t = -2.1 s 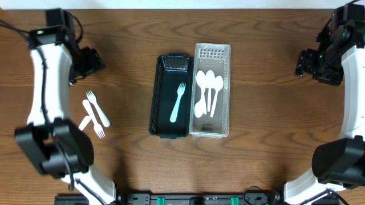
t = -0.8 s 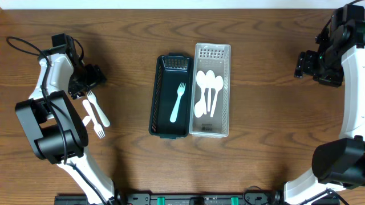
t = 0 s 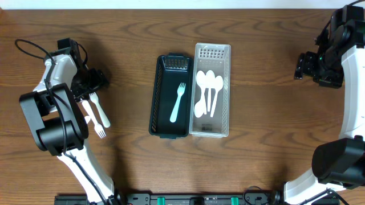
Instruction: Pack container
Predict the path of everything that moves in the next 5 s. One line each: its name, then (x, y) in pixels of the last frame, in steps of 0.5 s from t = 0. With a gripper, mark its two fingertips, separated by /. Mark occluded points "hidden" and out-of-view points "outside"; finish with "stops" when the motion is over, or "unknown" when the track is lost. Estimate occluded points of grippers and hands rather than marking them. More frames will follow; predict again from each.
white plastic fork: (100, 110) (100, 110) (100, 110) (100, 110) (102, 109) (121, 107) (144, 106) (168, 104) (166, 109) (165, 113) (165, 113)
robot's left gripper: (88, 95)/(106, 85) (94, 103)/(110, 94) (91, 99)/(107, 90) (91, 98)/(105, 91) (95, 97)/(101, 94) (96, 100)/(101, 97) (140, 66)/(146, 65) (170, 84)/(176, 85) (166, 88)/(179, 90) (82, 85)/(101, 81) (80, 117)/(95, 109)

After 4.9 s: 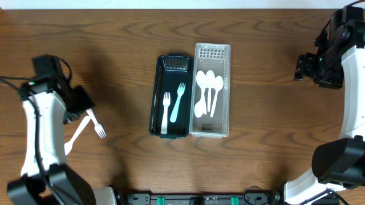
white plastic fork: (94, 119) (94, 119) (94, 119) (96, 116) (110, 96) (148, 91) (173, 102) stops
robot's left gripper: (73, 110)/(88, 102) (92, 128)/(106, 121) (97, 128)/(105, 124) (99, 127)/(104, 125) (111, 100)/(117, 98) (170, 90)/(175, 91) (172, 107)/(180, 109) (154, 88)/(167, 92) (59, 96)/(75, 91) (59, 138)/(64, 117) (66, 150)/(60, 131)

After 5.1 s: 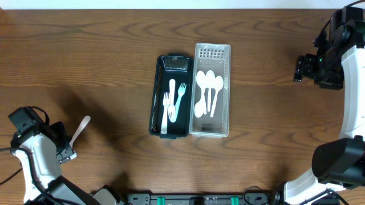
white plastic spoon: (75, 137) (75, 137) (75, 137) (75, 137) (75, 137) (75, 137) (76, 136) (143, 97) (150, 90) stops
robot's left gripper: (67, 151)/(59, 132) (75, 153)/(63, 137) (72, 152)/(61, 140) (70, 157)/(58, 145) (69, 156)/(58, 144) (66, 153)/(58, 144) (66, 151)/(61, 144) (66, 149)/(63, 144) (67, 144)/(64, 131) (81, 63)/(95, 54) (127, 66)/(144, 65)
robot's right gripper: (295, 80)/(320, 85) (294, 81)/(320, 87) (294, 82)/(320, 89) (294, 82)/(319, 90) (294, 82)/(319, 90) (294, 82)/(319, 90) (294, 83)/(319, 91) stops

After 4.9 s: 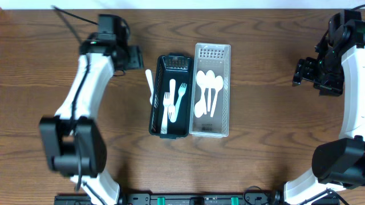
white plastic spoon: (152, 89) (152, 89) (152, 89) (151, 90) (150, 91) (149, 91) (147, 91) (146, 91) (144, 91) (142, 87) (156, 76)
robot's left gripper: (123, 60)/(141, 58) (134, 73)/(150, 72) (140, 83)/(157, 82) (139, 97)/(155, 96) (139, 101)/(154, 99) (133, 101)/(148, 102) (134, 94)/(148, 98) (135, 97)/(144, 100) (136, 98)/(143, 100) (135, 102)/(141, 104) (145, 67)/(153, 69)

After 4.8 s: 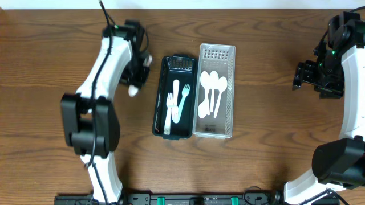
white plastic spoon: (140, 76) (181, 75) (179, 78) (178, 91) stops
robot's left gripper: (133, 84)/(140, 86) (179, 77)/(186, 81) (170, 86)/(177, 88) (162, 90)/(180, 95) (135, 62)/(158, 66) (83, 62)/(106, 58) (82, 61)/(105, 56) (74, 44)/(106, 39) (68, 49)/(101, 43) (67, 107)/(105, 102) (72, 132)/(107, 126)
robot's right gripper: (294, 88)/(320, 96) (294, 89)/(320, 96) (294, 90)/(320, 97) (294, 86)/(319, 93) (271, 60)/(273, 60) (239, 74)/(239, 74) (227, 77)/(227, 77) (251, 64)/(272, 65) (296, 39)/(331, 43) (308, 99)/(348, 108) (298, 143)/(335, 152)

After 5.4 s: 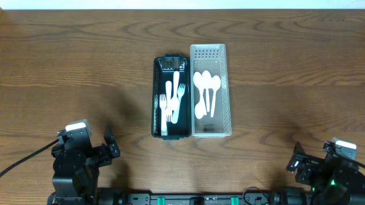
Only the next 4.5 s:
robot's left gripper: (72, 132)/(107, 126) (72, 132)/(107, 126) (72, 132)/(107, 126) (72, 133)/(108, 127) (72, 133)/(108, 127) (72, 133)/(108, 127) (89, 125)/(121, 123) (96, 117)/(126, 115) stops
robot's right gripper: (298, 143)/(335, 152) (297, 146)/(335, 154) (277, 115)/(316, 111) (262, 117)/(294, 112) stops

